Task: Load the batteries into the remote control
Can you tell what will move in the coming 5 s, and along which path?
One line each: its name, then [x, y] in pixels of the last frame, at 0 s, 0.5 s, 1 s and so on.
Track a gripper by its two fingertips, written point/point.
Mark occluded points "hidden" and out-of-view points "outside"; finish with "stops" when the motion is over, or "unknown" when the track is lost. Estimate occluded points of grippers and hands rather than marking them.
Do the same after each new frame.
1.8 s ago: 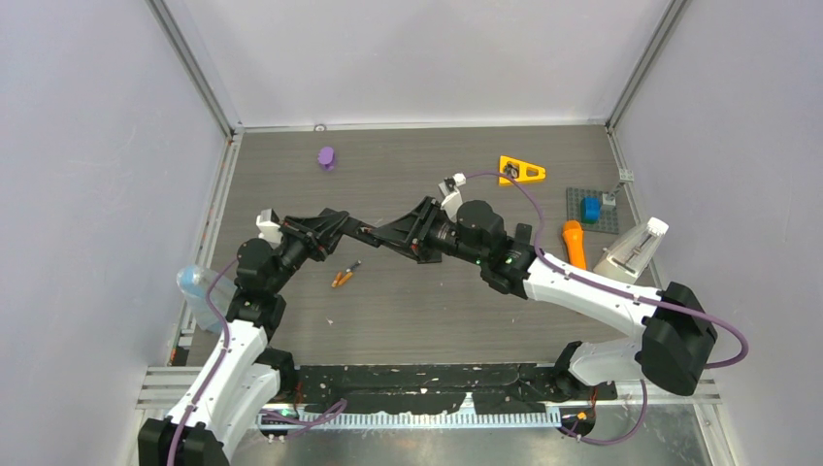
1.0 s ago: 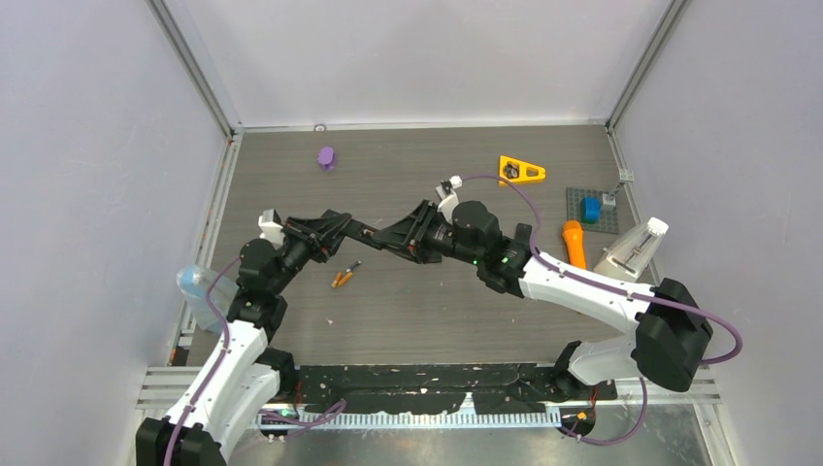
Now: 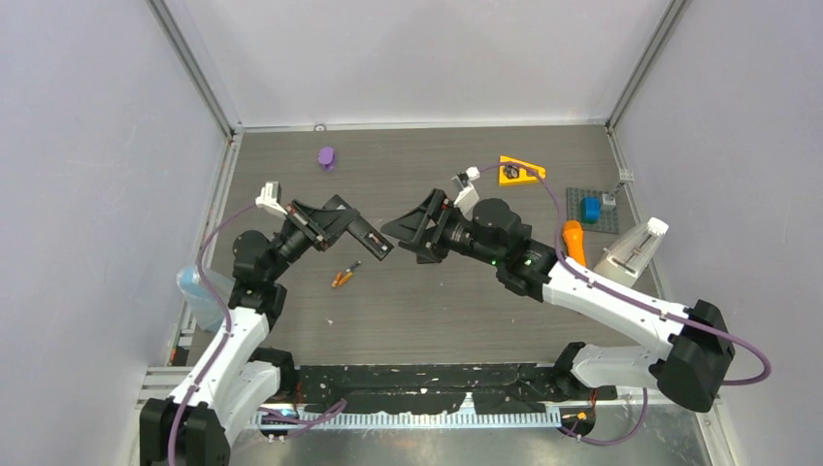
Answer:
black remote control: [359, 228] [330, 235] [299, 248] [276, 261] [272, 264] [272, 267] [277, 270] [286, 270] [291, 268] [296, 260] [301, 242]
orange battery: [345, 278] [345, 278] [345, 278] [345, 278] hidden hidden hidden hidden [417, 279] stops
robot's left gripper: [356, 212]/[356, 210] [352, 220]/[354, 222] [296, 234]/[300, 233] [267, 247]/[272, 245] [267, 250]/[271, 248] [267, 253]/[272, 251] [271, 254]/[275, 253] [285, 256]/[289, 254] [287, 254]/[291, 252] [294, 247]/[298, 245] [298, 228]/[302, 226]
robot's right gripper: [384, 227]/[401, 240] [396, 219]/[419, 224] [349, 257]/[369, 263] [336, 280]/[355, 285] [341, 279]/[356, 284] [344, 277]/[356, 281] [365, 280]/[368, 281] [422, 288]/[425, 291] [415, 272]/[431, 287] [419, 260]/[445, 250] [418, 276]/[428, 254]

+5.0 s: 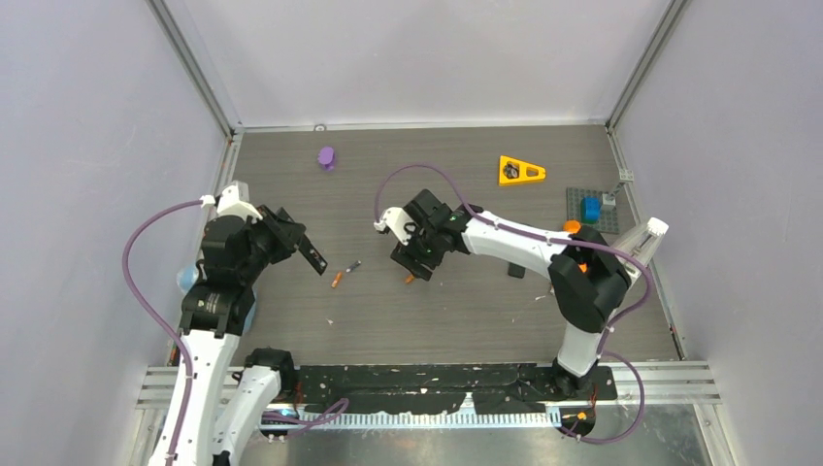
black remote control: [301, 241] [296, 232] [296, 230] [296, 228] [296, 229] [297, 229] [306, 227] [337, 206] stops
orange battery: [413, 277] hidden [404, 273] [404, 273] hidden hidden hidden [400, 206] [367, 224] stops
robot's left gripper: [298, 227]/[302, 225] [291, 218]/[295, 216] [291, 215]/[294, 212] [291, 214]/[294, 212] [291, 215]/[295, 212] [291, 216]/[295, 213] [300, 212]/[304, 210] [335, 189]/[336, 187] [339, 182]/[339, 180] stops
robot's right gripper: [416, 275]/[425, 253] [409, 280]/[412, 263] [412, 282]/[414, 269] [410, 276]/[411, 274] [402, 282]/[406, 268] [398, 278]/[399, 274] [405, 260]/[407, 257] [393, 190]/[396, 188] [355, 210]/[358, 207] stops

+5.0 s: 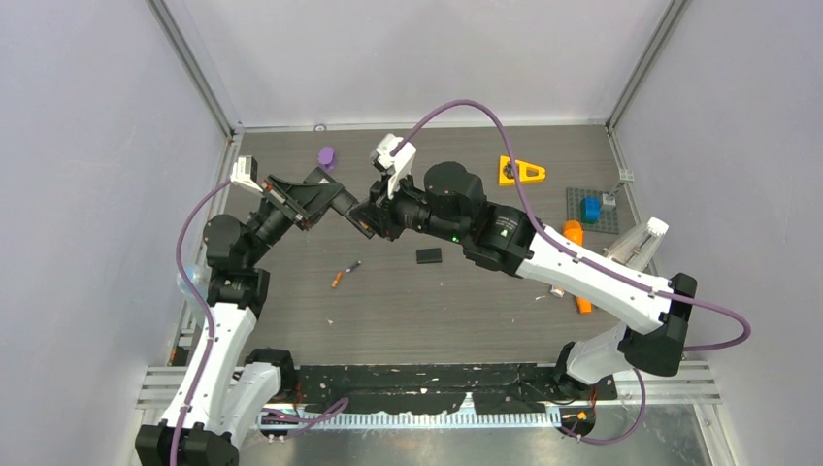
robot's right gripper: [354, 209]/[357, 206] [353, 214]/[356, 210] [353, 215]/[358, 209] [348, 224]/[372, 199] [374, 190]/[404, 192] [360, 199]/[381, 215] [344, 210]/[367, 228] [343, 213]/[358, 228] [341, 219]/[352, 231] [342, 219]/[350, 229] [342, 217]/[348, 225]

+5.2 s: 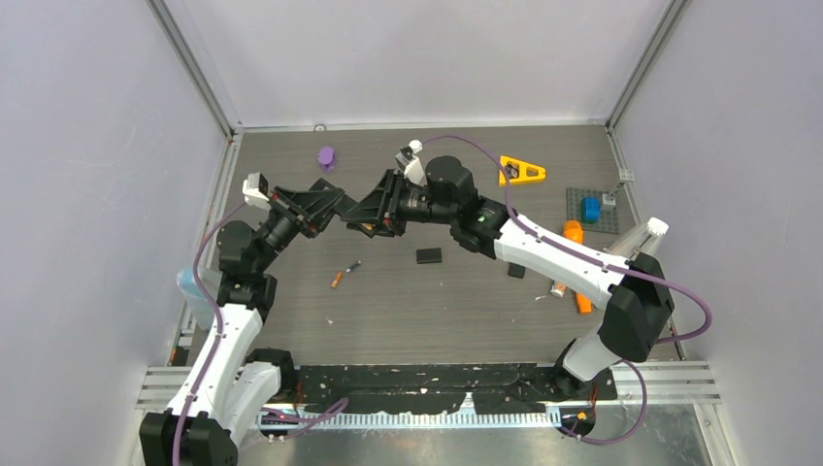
black remote control: [345, 207] [343, 207] [343, 207] [344, 208] [345, 209] [338, 218] [332, 222] stops
orange battery: [363, 224] [359, 220] [359, 220] [359, 221] [360, 223] [354, 231] [347, 233] stops
robot's left gripper: [342, 191]/[341, 188] [340, 190]/[338, 187] [339, 190]/[338, 188] [340, 192]/[339, 189] [340, 192]/[339, 190] [333, 203]/[333, 200] [325, 209]/[324, 206] [323, 211]/[323, 208] [321, 210]/[320, 207] [320, 208]/[320, 205] [323, 215]/[324, 213]
robot's right gripper: [343, 218]/[348, 224] [344, 206]/[357, 223] [350, 210]/[357, 217] [354, 217]/[359, 220] [357, 206]/[374, 217] [416, 212]/[438, 201] [439, 253]/[451, 232] [437, 261]/[443, 241] [436, 262]/[439, 247] [433, 257]/[438, 244] [419, 225]/[429, 211]

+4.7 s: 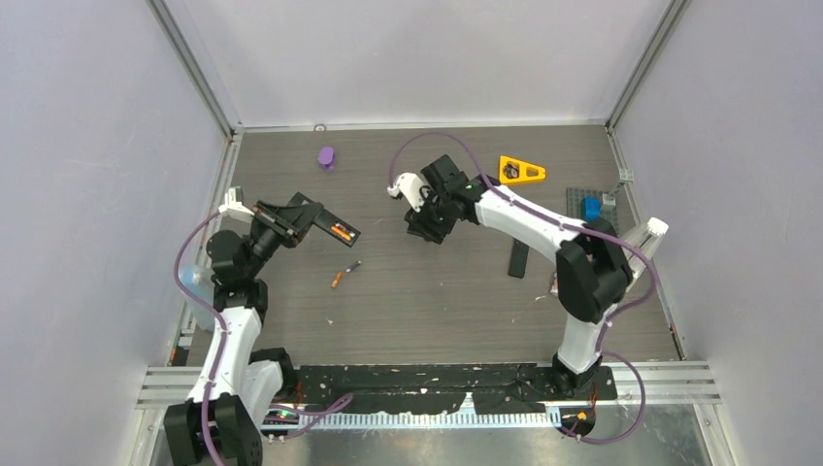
black remote control: [324, 220] [330, 228] [328, 232] [330, 237] [332, 239] stops
orange battery: [339, 233] [346, 242] [346, 243] [348, 250] hidden hidden hidden hidden hidden hidden hidden
black battery cover: [419, 232] hidden hidden hidden hidden hidden hidden hidden hidden hidden [358, 252]
robot's left gripper: [319, 206]/[319, 204] [324, 215]/[324, 214] [324, 217]/[324, 217] [324, 223]/[325, 222] [326, 226]/[326, 224] stops
robot's right gripper: [427, 238]/[434, 224] [393, 238]/[403, 223] [369, 261]/[381, 247] [370, 260]/[382, 245] [364, 264]/[377, 249] [362, 263]/[375, 249] [359, 263]/[371, 249] [358, 266]/[371, 251] [358, 265]/[373, 248] [353, 267]/[377, 241] [369, 242]/[399, 229]

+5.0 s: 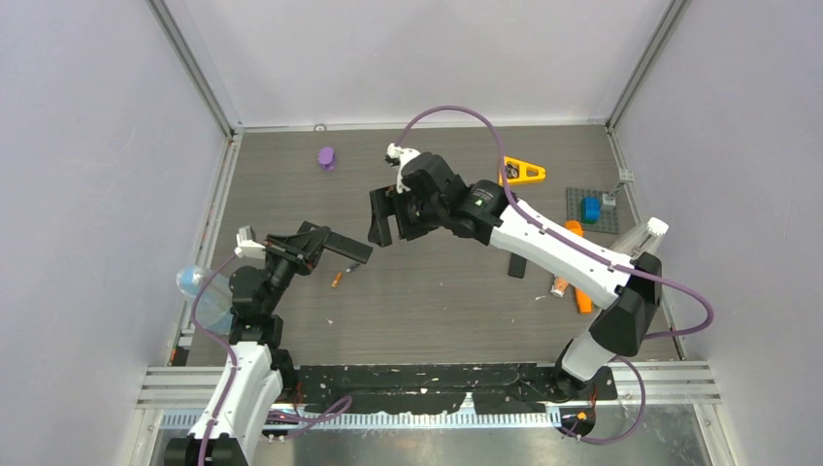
black remote control: [334, 242] [329, 233] [325, 232] [322, 227] [321, 224] [319, 223] [319, 223] [319, 224] [321, 223] [321, 221] [318, 215]
black battery cover: [358, 252] [352, 241] [347, 236] [342, 231] [340, 229] [339, 228] [339, 228] [339, 228] [341, 227] [340, 225] [339, 218]
robot's left gripper: [327, 230]/[326, 227] [322, 221]/[320, 218] [318, 220]/[316, 217] [313, 215]/[310, 212] [312, 209]/[309, 206] stops
robot's right gripper: [370, 239]/[401, 228] [355, 234]/[379, 230] [342, 234]/[362, 231] [329, 230]/[346, 227] [317, 229]/[333, 225] [312, 228]/[328, 226] [311, 226]/[331, 225] [313, 226]/[332, 226] [317, 222]/[330, 222] [319, 220]/[327, 221] [314, 216]/[321, 218]

